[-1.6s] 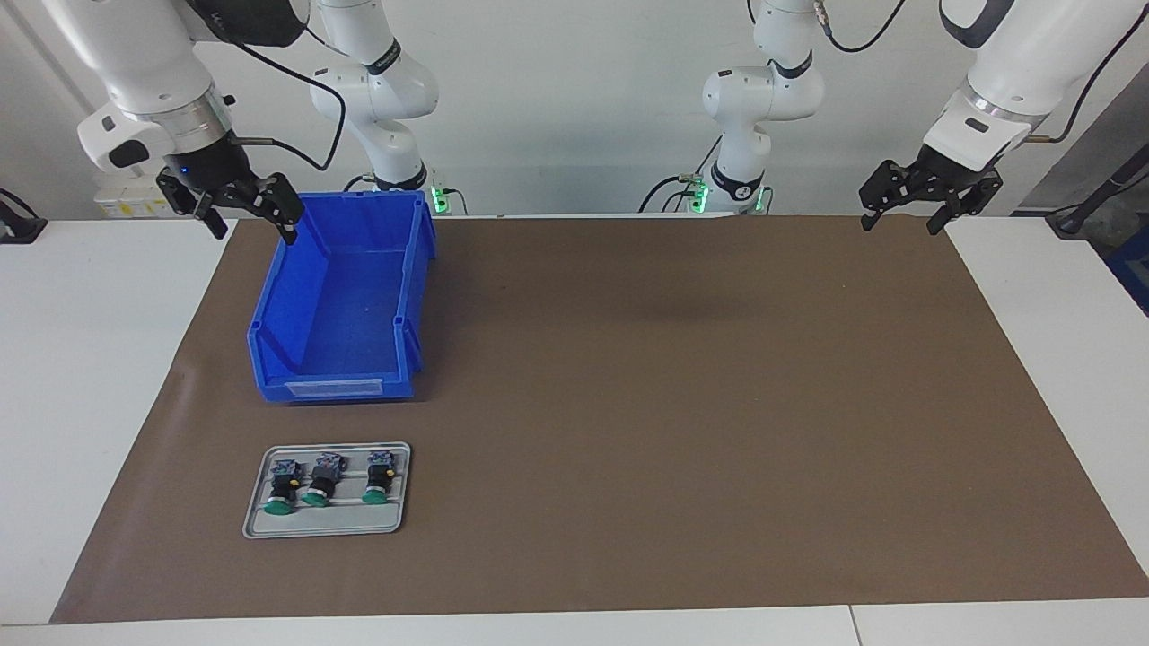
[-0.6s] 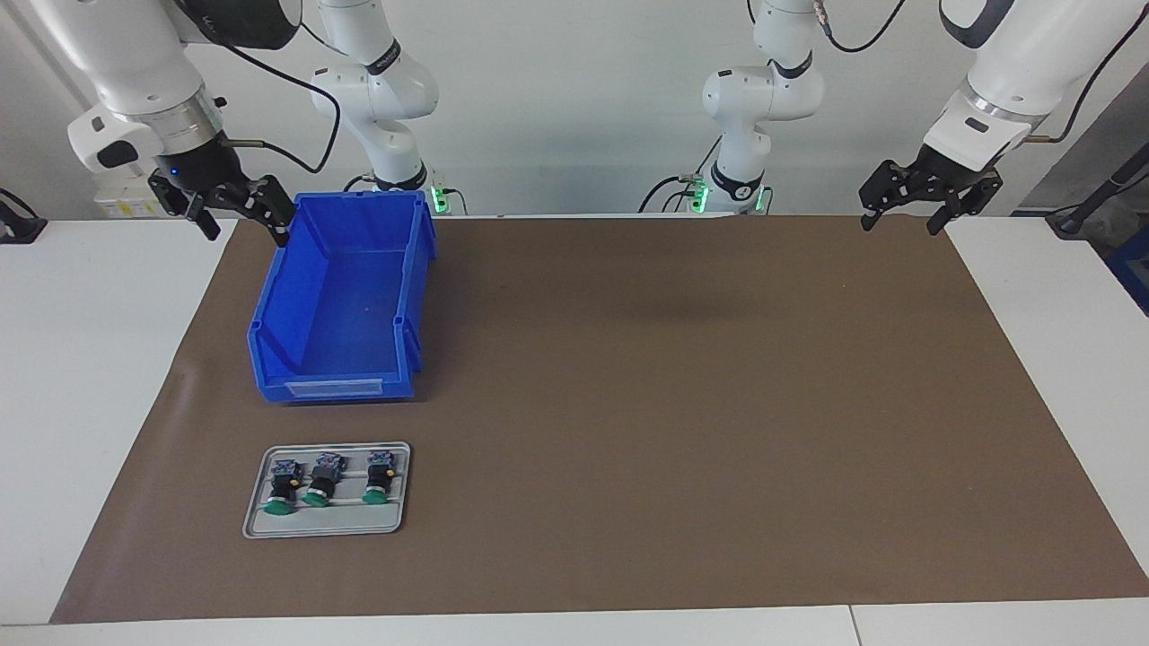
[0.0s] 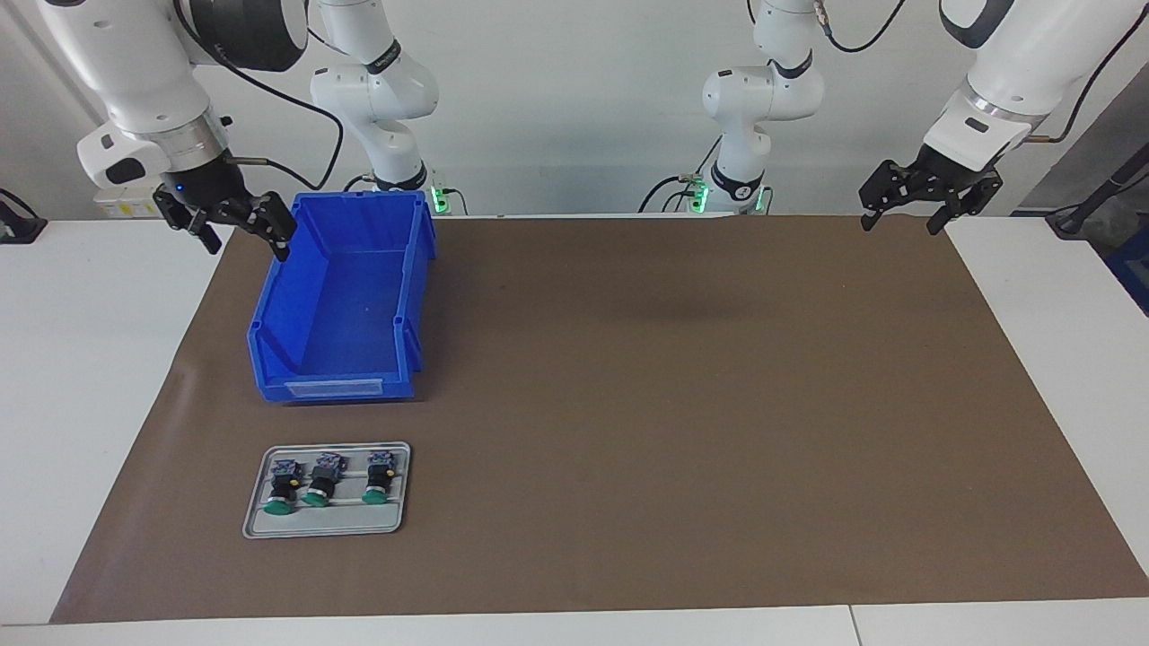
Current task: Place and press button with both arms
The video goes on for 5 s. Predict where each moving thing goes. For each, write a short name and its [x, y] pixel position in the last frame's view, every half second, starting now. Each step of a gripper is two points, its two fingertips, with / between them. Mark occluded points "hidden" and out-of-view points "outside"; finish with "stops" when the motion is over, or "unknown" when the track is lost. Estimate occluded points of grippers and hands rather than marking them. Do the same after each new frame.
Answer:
green-capped push button: [323, 479] [323, 479] [323, 479] [323, 479] [323, 479] [322, 480] [320, 471] [339, 437] [432, 412] [517, 394] [603, 376]
robot's right gripper: [218, 248]/[282, 256] [226, 339]/[290, 346] [262, 442]/[320, 448] [295, 462]/[350, 464] [298, 466]/[345, 468] [316, 467]/[340, 467] [310, 467]/[334, 467] [339, 411]/[364, 419] [507, 383]/[521, 400] [613, 368]/[615, 387] [627, 367]/[629, 384]

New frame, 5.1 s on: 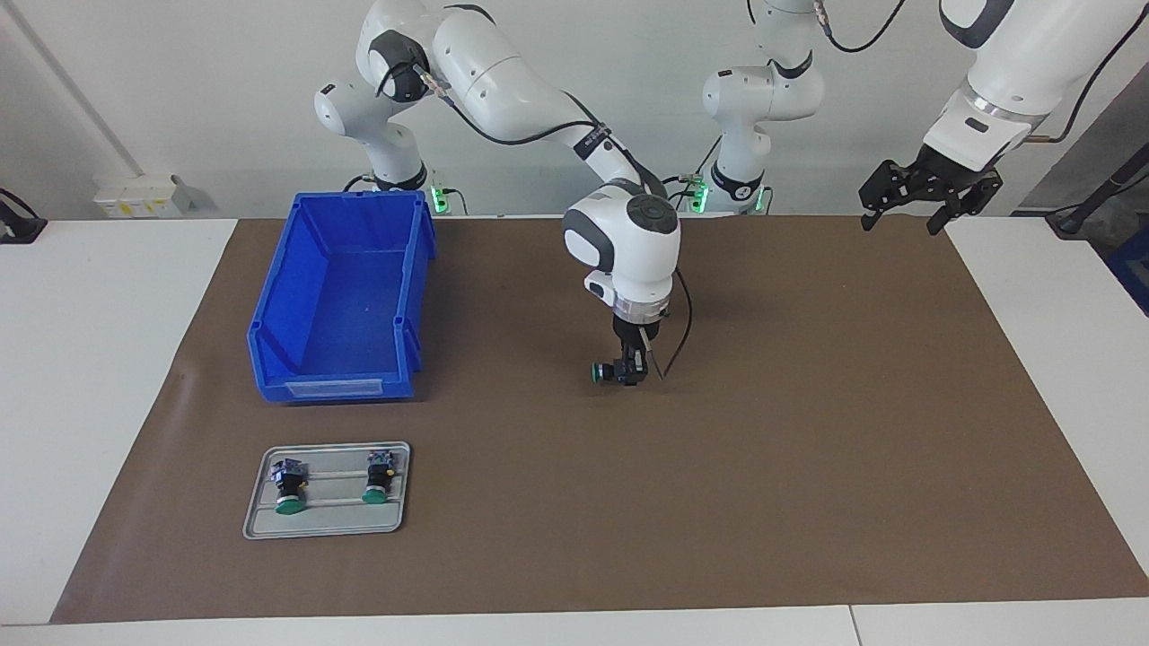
robot's left gripper: [870, 224]/[932, 227] [870, 224]/[932, 227] [870, 224]/[932, 227] [856, 224]/[921, 231] [814, 225]/[875, 252] [748, 247]/[785, 289] [663, 297]/[681, 340] [617, 334]/[628, 376] [591, 357]/[602, 396] [594, 362]/[604, 398] [595, 374]/[600, 391]
robot's right gripper: [625, 369]/[627, 385] [618, 358]/[625, 393] [520, 342]/[543, 382] [389, 334]/[428, 367] [255, 300]/[310, 319] [218, 253]/[281, 263] [223, 255]/[285, 265] [220, 255]/[282, 265] [220, 255]/[282, 265] [220, 255]/[282, 265] [208, 255]/[270, 265]

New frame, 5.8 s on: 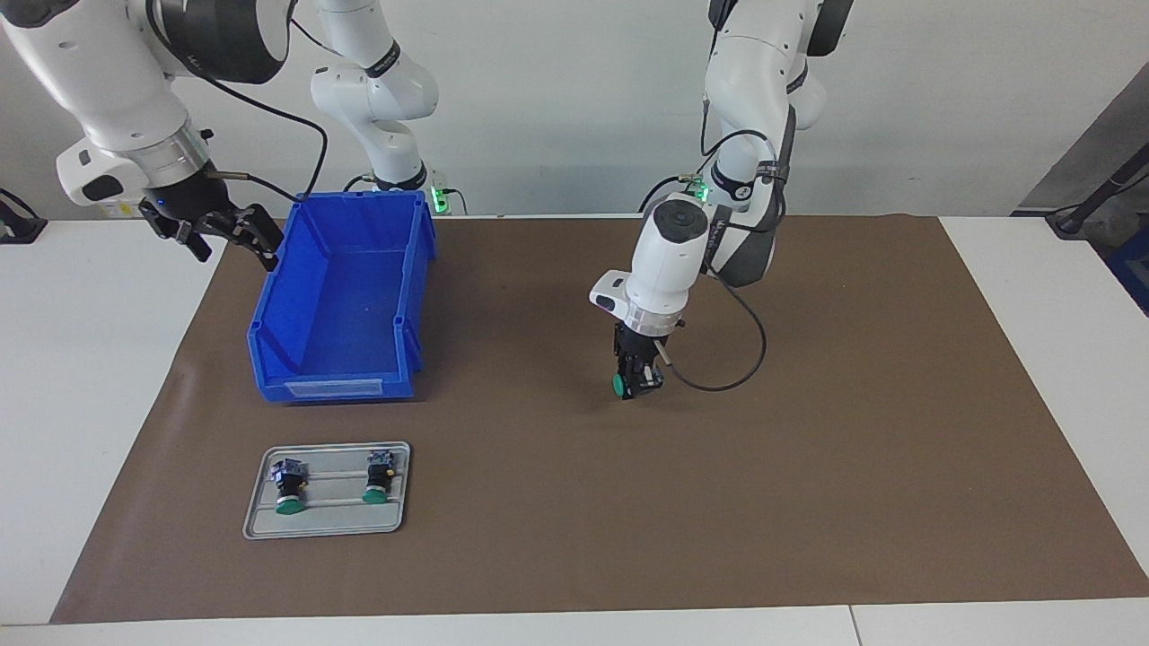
green-capped push button: [634, 382] [662, 386] [667, 383] [662, 369] [660, 355] stops
robot's left gripper: [632, 383]/[639, 398] [648, 381]/[655, 397] [664, 378]/[672, 393] [653, 365]/[661, 380] [650, 350]/[658, 364] [653, 343]/[660, 357] [653, 339]/[661, 354] [678, 329]/[693, 357] [724, 327]/[738, 356] [740, 324]/[754, 356] [719, 310]/[736, 339]

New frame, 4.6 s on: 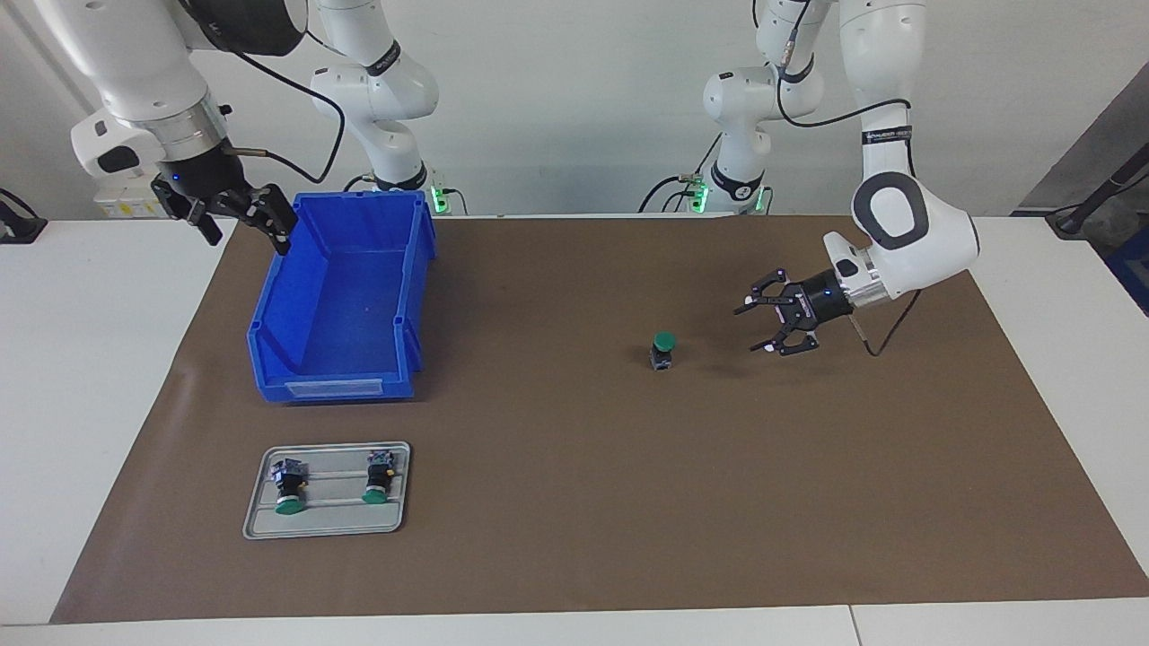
robot's left gripper: [740, 318]/[755, 351] [712, 314]/[726, 335] [685, 330]/[685, 330] [669, 339]/[669, 339] [664, 345]/[664, 345] [678, 332]/[679, 333] [751, 332]/[752, 332] [822, 320]/[831, 323] [834, 277]/[893, 291] [846, 248]/[912, 258] [856, 225]/[922, 227]
robot's right gripper: [219, 240]/[282, 249] [219, 240]/[282, 249] [219, 240]/[282, 250] [214, 238]/[277, 248] [215, 239]/[278, 248] [215, 239]/[278, 248] [255, 251]/[320, 256] [459, 283]/[519, 288] [599, 323]/[653, 327] [646, 359]/[697, 360] [639, 363]/[688, 363]

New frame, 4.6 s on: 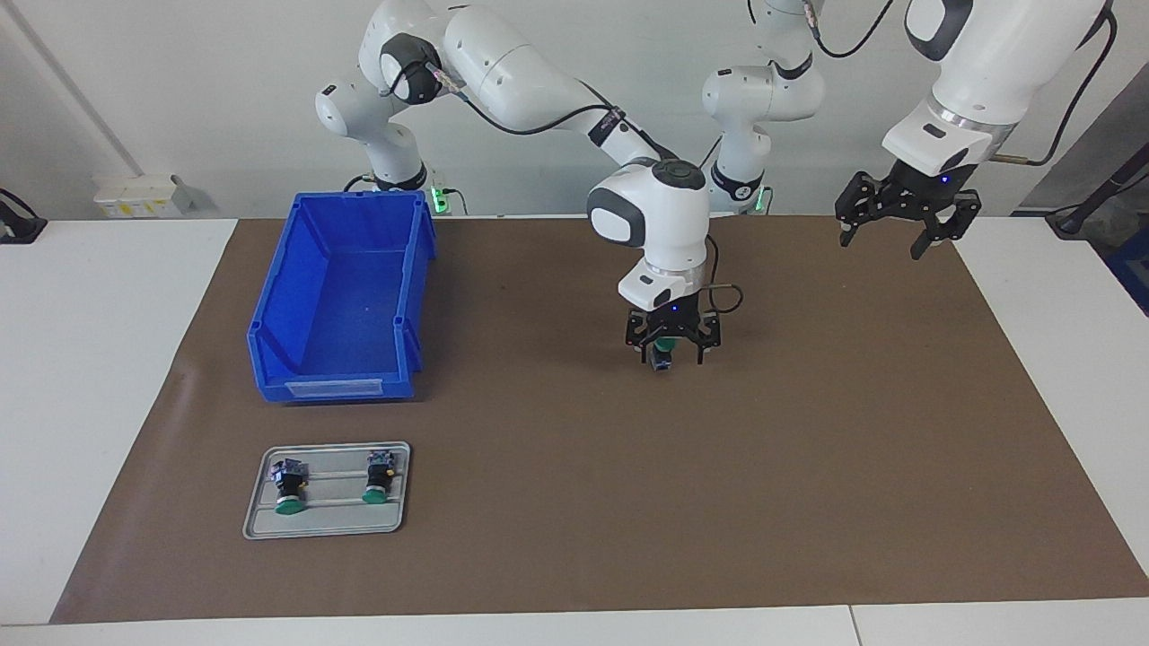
green-capped push button: [663, 352] [663, 352] [663, 352] [663, 352] [660, 349] [555, 321] [370, 304] [343, 312] [338, 320] stops
robot's left gripper: [849, 239]/[916, 250] [855, 225]/[920, 227] stops
robot's right gripper: [644, 362]/[696, 364] [639, 360]/[687, 360] [641, 358]/[685, 356] [650, 361]/[674, 360] [656, 357]/[674, 356] [553, 330]/[575, 331] [362, 311]/[385, 311] [330, 322]/[350, 321] [336, 329]/[354, 328] [332, 331]/[361, 330] [289, 306]/[343, 303]

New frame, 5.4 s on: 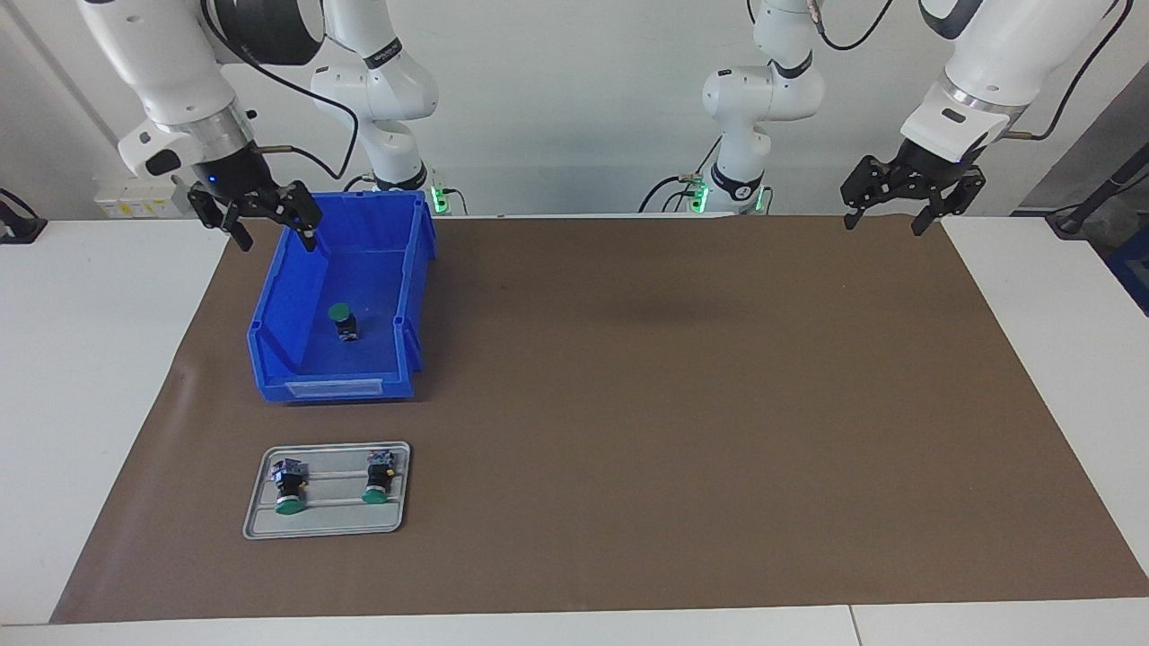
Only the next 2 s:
robot's right gripper: [253, 250]/[312, 250] [214, 235]/[280, 238] [213, 239]/[280, 244] [221, 221]/[289, 224] [213, 227]/[284, 229]

